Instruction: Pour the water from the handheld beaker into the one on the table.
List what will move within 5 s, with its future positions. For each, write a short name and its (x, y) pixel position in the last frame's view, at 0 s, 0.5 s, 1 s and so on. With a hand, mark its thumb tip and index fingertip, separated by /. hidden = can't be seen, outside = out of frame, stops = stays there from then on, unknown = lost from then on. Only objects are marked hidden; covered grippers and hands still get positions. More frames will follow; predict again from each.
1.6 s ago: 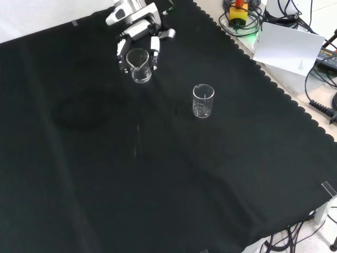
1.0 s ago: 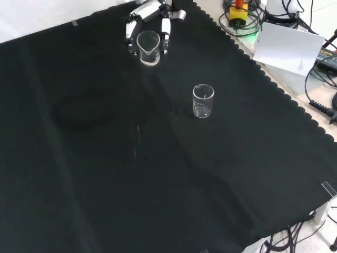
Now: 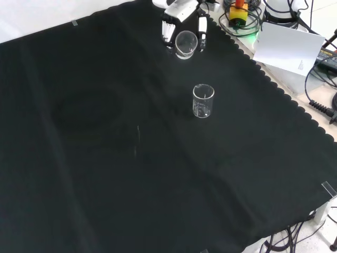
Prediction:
clear glass beaker: (186, 45) (192, 54) (199, 63) (202, 69) (203, 71) (205, 73) stops
white five-fingered robot hand: (201, 50)/(171, 50) (207, 57)/(177, 59) (213, 65)/(183, 69) (216, 70)/(188, 76) (218, 71)/(189, 79) (220, 72)/(192, 81) (222, 73)/(194, 83) (220, 74)/(192, 85) stops

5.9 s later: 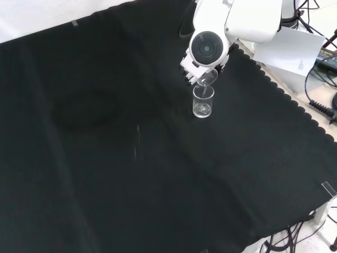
clear glass beaker: (206, 73) (207, 73) (207, 73) (207, 73) (208, 74) (208, 74) (208, 74) (207, 74) (203, 73) (199, 70) (192, 65)
white five-fingered robot hand: (220, 72)/(192, 84) (221, 72)/(193, 85) (221, 73)/(193, 85) (221, 73)/(193, 86) (222, 74)/(194, 87) (222, 75)/(194, 88) (223, 74)/(194, 88) (222, 73)/(193, 87) (217, 71)/(189, 83) (213, 69)/(184, 80) (206, 64)/(177, 72)

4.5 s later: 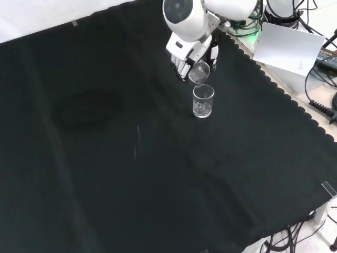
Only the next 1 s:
clear glass beaker: (199, 70) (192, 65) (191, 67)
white five-fingered robot hand: (213, 69)/(184, 80) (206, 64)/(177, 72) (205, 67)/(176, 74)

